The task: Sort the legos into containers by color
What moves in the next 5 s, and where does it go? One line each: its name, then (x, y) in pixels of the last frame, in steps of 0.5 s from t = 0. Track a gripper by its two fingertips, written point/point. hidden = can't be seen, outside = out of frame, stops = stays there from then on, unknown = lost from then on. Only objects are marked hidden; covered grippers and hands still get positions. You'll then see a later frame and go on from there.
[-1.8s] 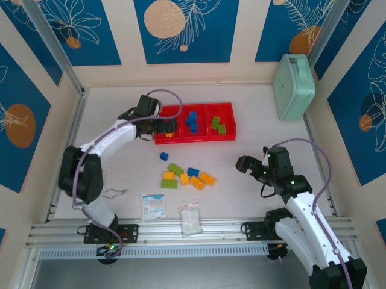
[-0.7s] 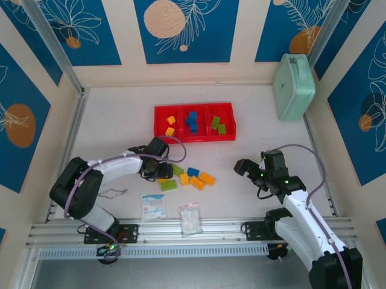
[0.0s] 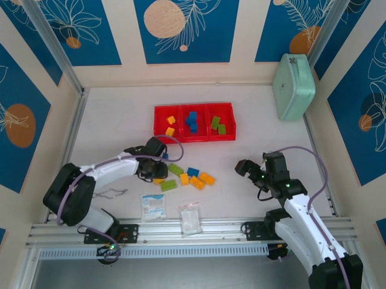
small yellow lego brick: (159, 179) (151, 163) (162, 120) (164, 122) (166, 123) stops
long yellow-orange lego brick: (207, 178) (207, 178) (207, 178) (207, 178) (207, 178) (207, 178) hidden hidden hidden hidden (175, 116)
robot's left gripper: (156, 175)/(164, 174) (147, 156)/(155, 155) (157, 115)/(164, 114) (155, 114)/(170, 112) (145, 121)/(166, 119) (132, 146)/(153, 146) (133, 162)/(152, 164) (133, 162)/(152, 165) (128, 165)/(148, 168) (118, 166)/(139, 169) (113, 168)/(135, 170)
robot's right gripper: (239, 167)/(256, 178) (239, 167)/(255, 178) (239, 168)/(255, 179) (235, 171)/(251, 180) (209, 175)/(229, 172) (204, 190)/(213, 171) (205, 190)/(213, 172) (208, 189)/(213, 176) (209, 183)/(212, 177) (203, 169)/(206, 164) (175, 118)/(180, 114)

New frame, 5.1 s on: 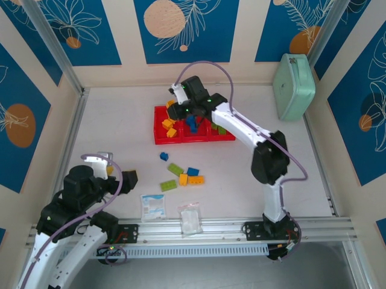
long yellow-orange lego brick: (171, 109) (166, 118) (163, 123) hidden hidden (160, 125) stops
small blue lego brick: (164, 157) (164, 157) (164, 157) (164, 157) (164, 157) (164, 157) (165, 156) (184, 136) (196, 128) (198, 132) hidden
robot's left gripper: (113, 168)/(135, 170) (111, 167)/(133, 168) (112, 166)/(134, 168) (113, 166)/(135, 167) (112, 166)/(133, 168) (112, 166)/(133, 168) (117, 166)/(137, 170) (125, 167)/(143, 173) stops
robot's right gripper: (171, 113)/(176, 111) (160, 116)/(167, 114) (157, 120)/(174, 116) (151, 154)/(167, 145) (159, 161)/(172, 151) (162, 160)/(170, 152) (165, 158)/(167, 156) (176, 130)/(180, 128) (195, 126)/(199, 125) (190, 129)/(204, 124) (186, 146)/(203, 142)

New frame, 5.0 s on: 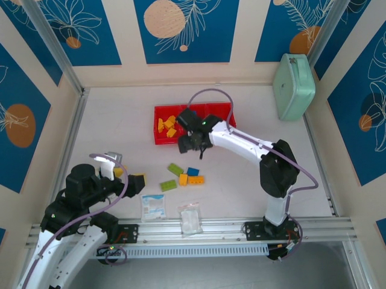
small yellow lego brick: (183, 179) (183, 179) hidden hidden hidden hidden (165, 128) (163, 132) stops
robot's left gripper: (127, 167)/(145, 173) (125, 166)/(144, 172) (123, 166)/(142, 172) (122, 166)/(141, 171) stops
robot's right gripper: (186, 147)/(202, 143) (176, 173)/(191, 173) (179, 176)/(189, 176) (179, 176)/(186, 175) (178, 168)/(184, 166) (166, 133)/(172, 131) (162, 125)/(167, 124) (158, 134)/(172, 131) (184, 159)/(193, 147) (200, 182)/(203, 166) (201, 186)/(202, 174)

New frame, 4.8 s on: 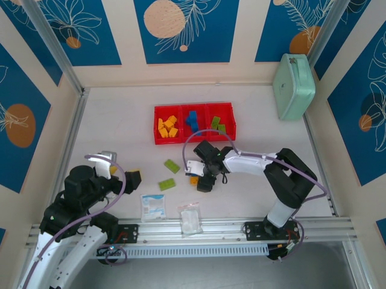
long yellow-orange lego brick: (198, 180) (198, 181) (191, 164) (172, 126) (161, 115) (163, 121) stops
robot's right gripper: (201, 187)/(204, 172) (200, 181)/(200, 176) (196, 175)/(197, 169) (165, 121)/(170, 118) (163, 115)/(167, 115) (160, 121)/(175, 120) (173, 130)/(188, 119) (186, 165)/(190, 143) (190, 178)/(190, 158) (190, 173)/(191, 160) (189, 169)/(189, 165)

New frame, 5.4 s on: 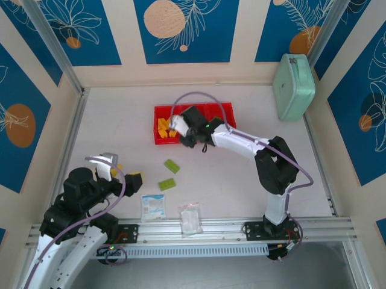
long green lego brick: (172, 166) (172, 166) (172, 166) (172, 166) (172, 166) (171, 169) (178, 167) (199, 147) (218, 124) (221, 114) hidden
robot's left gripper: (122, 166)/(141, 171) (121, 165)/(141, 171) (121, 165)/(141, 170) (126, 167)/(146, 170) (126, 167)/(146, 171) (123, 167)/(143, 171) (123, 166)/(143, 171) (123, 166)/(143, 171) (123, 166)/(142, 171) (123, 166)/(143, 170) (137, 172)/(157, 175)
robot's right gripper: (185, 139)/(187, 135) (189, 122)/(193, 121) (184, 125)/(198, 121) (189, 127)/(208, 121) (165, 164)/(179, 153) (163, 171)/(172, 160) (169, 166)/(172, 163) (184, 146)/(188, 142) (215, 112)/(219, 110) (210, 112)/(225, 105) (216, 123)/(236, 119)

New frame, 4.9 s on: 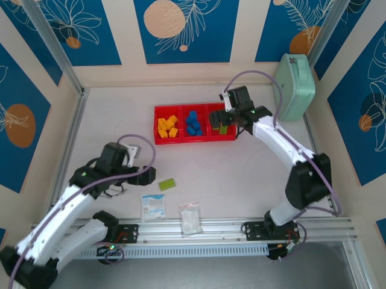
long green lego brick: (167, 184) (167, 184) (167, 184) (167, 185) (166, 187) (169, 185) (213, 122) (224, 115) (225, 116) (224, 121) (224, 122)
robot's left gripper: (132, 170)/(153, 173) (153, 173)/(173, 180) (159, 174)/(174, 183) (162, 180)/(174, 187) (163, 184)/(172, 188) (169, 182)/(173, 184) (209, 122)/(213, 124) (220, 109)/(224, 110) (222, 111)/(226, 111) (218, 111)/(233, 114) (189, 111)/(208, 119)
robot's right gripper: (215, 119)/(234, 114) (219, 142)/(238, 138) (222, 143)/(242, 138) (224, 142)/(244, 138) (224, 142)/(243, 139) (234, 144)/(254, 143) (252, 147)/(273, 151) (257, 156)/(278, 160) (257, 156)/(278, 161) (254, 157)/(276, 161) (247, 155)/(268, 159)

